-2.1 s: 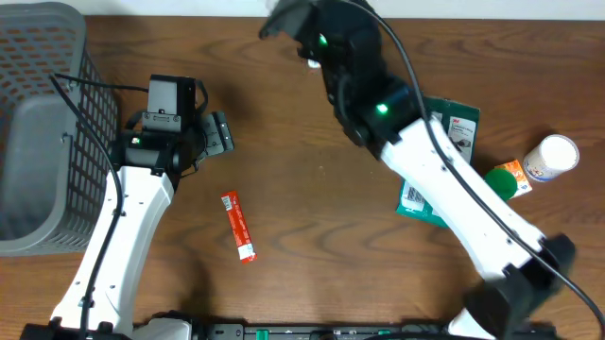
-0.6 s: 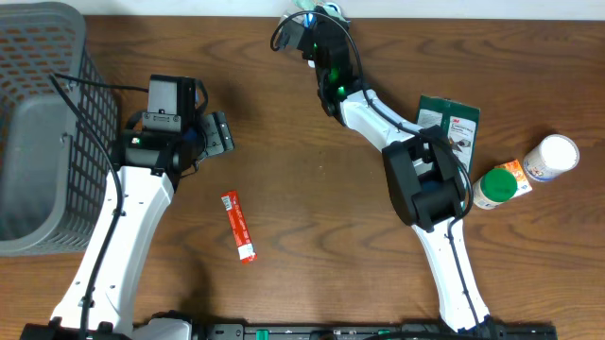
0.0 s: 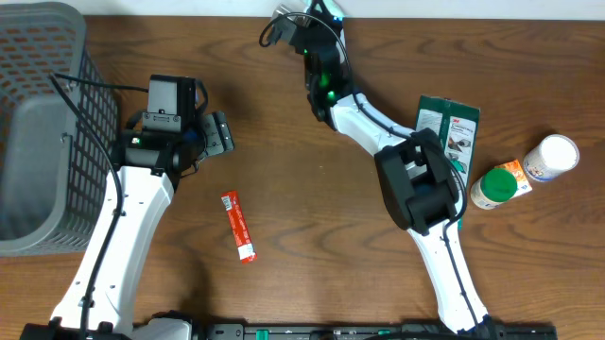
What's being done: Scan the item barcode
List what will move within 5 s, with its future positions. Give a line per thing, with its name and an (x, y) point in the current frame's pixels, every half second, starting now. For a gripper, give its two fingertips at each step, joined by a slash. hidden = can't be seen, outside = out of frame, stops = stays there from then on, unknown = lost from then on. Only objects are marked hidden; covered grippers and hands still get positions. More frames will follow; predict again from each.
pale green wipes packet: (323, 4) hidden hidden (449, 175) stops
red stick sachet: (238, 226) (238, 226) (238, 226) (238, 226) (238, 226) (238, 226) hidden hidden hidden (264, 195) (266, 194)
robot's left gripper: (181, 142)/(220, 129) (181, 142)/(220, 129) (181, 142)/(220, 129) (181, 142)/(220, 129) (181, 139)/(220, 126) (181, 156)/(184, 154) (147, 165)/(156, 158) (148, 168)/(158, 160) (153, 171)/(162, 163) (207, 180)/(220, 172) (215, 189)/(232, 179)
robot's right gripper: (317, 2)/(317, 2) (354, 13)/(354, 12) (445, 118)/(446, 118) (430, 169)/(472, 169) (437, 143)/(487, 142) (355, 146)/(376, 142) (241, 224)/(262, 206) (243, 234)/(253, 225) (269, 203)/(282, 194) (275, 198)/(279, 196) (275, 199)/(277, 198)

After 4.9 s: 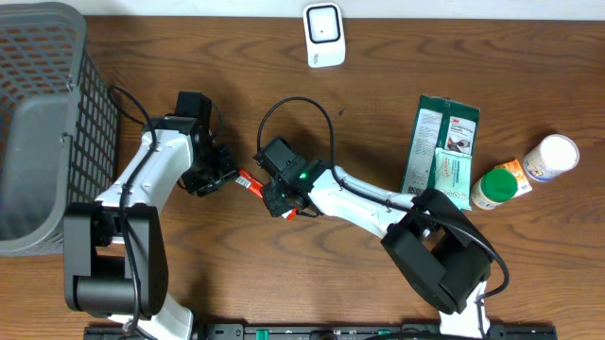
red stick sachet: (266, 195) (268, 191) (264, 197) (263, 198) (260, 199) (251, 205) (228, 187) (231, 187) (234, 187) (242, 190) (257, 199)
robot's left gripper: (215, 188)/(232, 178) (231, 191)/(248, 181) (238, 189)/(254, 179) (250, 187)/(266, 178) (252, 192)/(263, 186) (243, 194)/(244, 194) (219, 177)/(220, 177) (235, 173)/(237, 172) (204, 178)/(205, 177) (235, 178)/(236, 178) (251, 187)/(252, 186)
robot's right gripper: (274, 199)/(278, 197) (276, 198)/(276, 198) (271, 199)/(271, 199) (270, 201)/(270, 201) (270, 202)/(270, 202) (280, 186)/(293, 183) (364, 153)/(373, 154) (354, 153)/(381, 154) (279, 178)/(309, 170) (284, 178)/(313, 172) (294, 181)/(326, 175)

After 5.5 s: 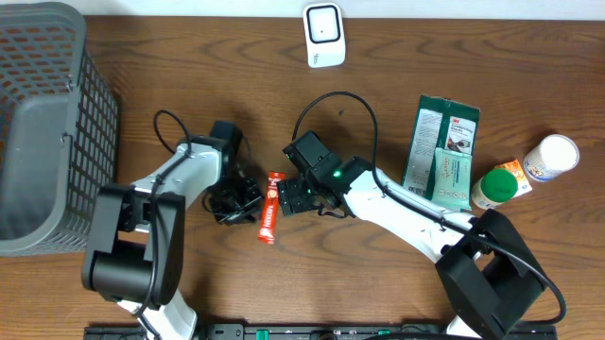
red stick sachet: (271, 208) (285, 204) (285, 204) (287, 204) (292, 207) (289, 188) (285, 171) (310, 110) (322, 42) (327, 32) (330, 36)
robot's left gripper: (253, 221)/(256, 219) (257, 214)/(259, 213) (188, 196)/(207, 181) (181, 199)/(209, 177) stops
robot's right gripper: (281, 201)/(313, 195) (284, 203)/(314, 193) (276, 186)/(301, 171) (276, 208)/(289, 196) (289, 207)/(289, 207) (292, 176)/(292, 176) (279, 171)/(279, 171) (301, 116)/(301, 116) (325, 12)/(325, 12) (325, 34)/(325, 34) (329, 35)/(329, 35)

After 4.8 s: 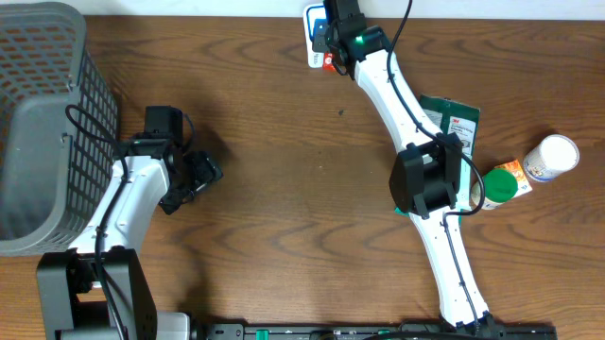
red stick sachet: (330, 34) (329, 40) (348, 36) (387, 80) (426, 124) (426, 151) (398, 168) stops
robot's right gripper: (329, 30)/(329, 30) (329, 37)/(329, 37) (350, 32)/(350, 32) (424, 106)/(424, 106) (397, 149)/(440, 151) (422, 145)/(422, 144) (400, 141)/(435, 141) (394, 141)/(438, 140) (392, 117)/(435, 115) (493, 113)/(578, 91) (471, 228)/(543, 217)

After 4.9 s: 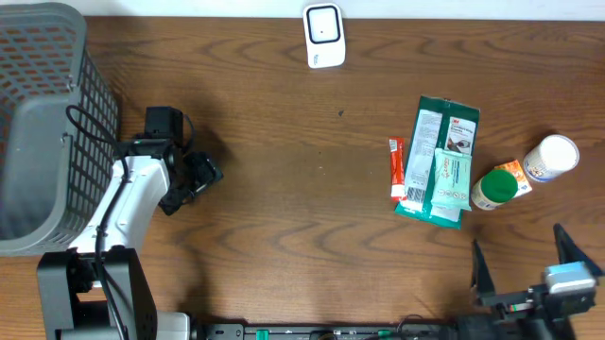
robot's left gripper: (179, 201)/(210, 177) (179, 201)/(210, 177) (179, 201)/(210, 177) (179, 201)/(210, 177) (172, 188)/(204, 163) (115, 202)/(151, 176) (117, 237)/(151, 219) (117, 182)/(148, 177) (151, 202)/(182, 187) (151, 196)/(195, 193) (150, 195)/(195, 193)
robot's right gripper: (475, 236)/(548, 223) (461, 183)/(530, 177) (436, 193)/(487, 191) stops

